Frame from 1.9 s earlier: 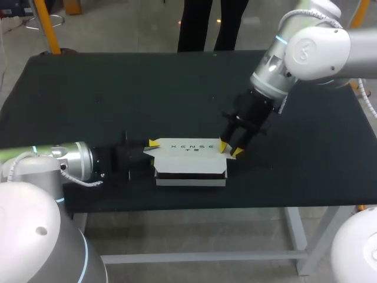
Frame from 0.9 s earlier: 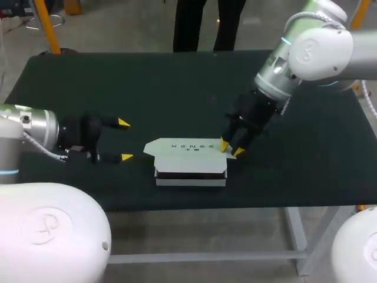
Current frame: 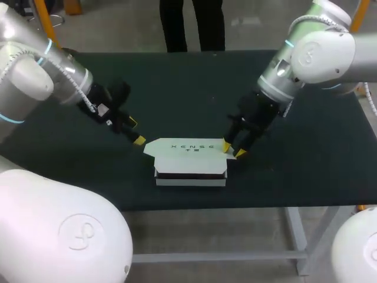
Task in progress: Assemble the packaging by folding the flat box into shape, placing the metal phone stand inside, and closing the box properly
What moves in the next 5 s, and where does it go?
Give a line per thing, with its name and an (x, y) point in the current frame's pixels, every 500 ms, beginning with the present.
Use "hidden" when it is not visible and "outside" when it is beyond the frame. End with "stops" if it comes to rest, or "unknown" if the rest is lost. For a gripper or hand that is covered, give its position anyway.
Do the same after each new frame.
robot's left gripper: (135, 132) (138, 122) (145, 126) (148, 128) (151, 130) (156, 135) (158, 142) (159, 147) (163, 151) (163, 156) (161, 159)

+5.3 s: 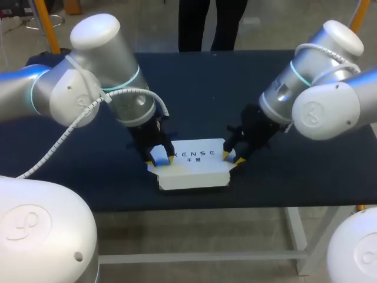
robot's right gripper: (233, 158) (232, 159) (231, 159) (230, 159) (230, 159) (229, 159) (228, 161) (228, 161) (228, 162) stops

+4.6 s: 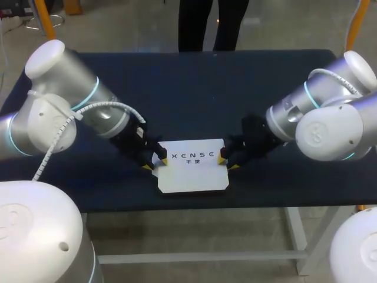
robot's left gripper: (157, 163) (157, 162) (157, 162) (157, 161) (157, 161) (155, 162) (155, 160) (154, 158) (155, 157) (156, 155) (156, 154)
robot's right gripper: (227, 163) (225, 163) (225, 162) (226, 163) (226, 162) (225, 162) (223, 162) (223, 161) (223, 158) (223, 156) (223, 155)

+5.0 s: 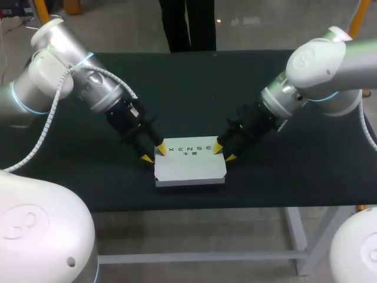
robot's left gripper: (156, 154) (157, 153) (158, 150) (158, 150) (157, 150) (157, 149) (157, 147) (156, 145) (156, 144) (156, 142) (156, 140)
robot's right gripper: (223, 155) (223, 152) (223, 150) (223, 149) (222, 147) (222, 145) (222, 144) (222, 143) (223, 142) (222, 140) (221, 139)

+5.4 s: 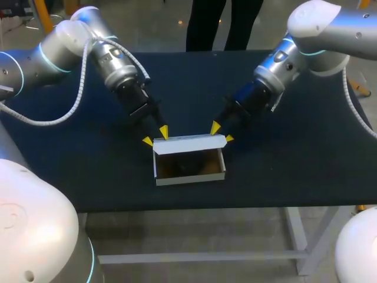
robot's left gripper: (158, 139) (159, 137) (158, 136) (157, 137) (157, 141) (156, 144) (155, 145) (152, 142) (148, 139) (148, 127) (155, 126)

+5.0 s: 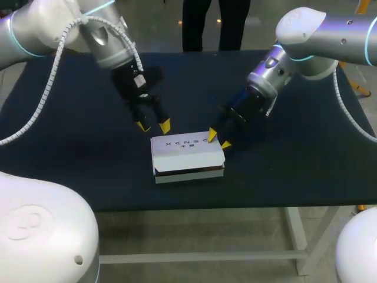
robot's left gripper: (155, 126) (154, 129) (160, 141) (163, 145) (168, 152) (169, 153) (170, 154) (171, 155) (173, 153) (174, 156) (174, 159)

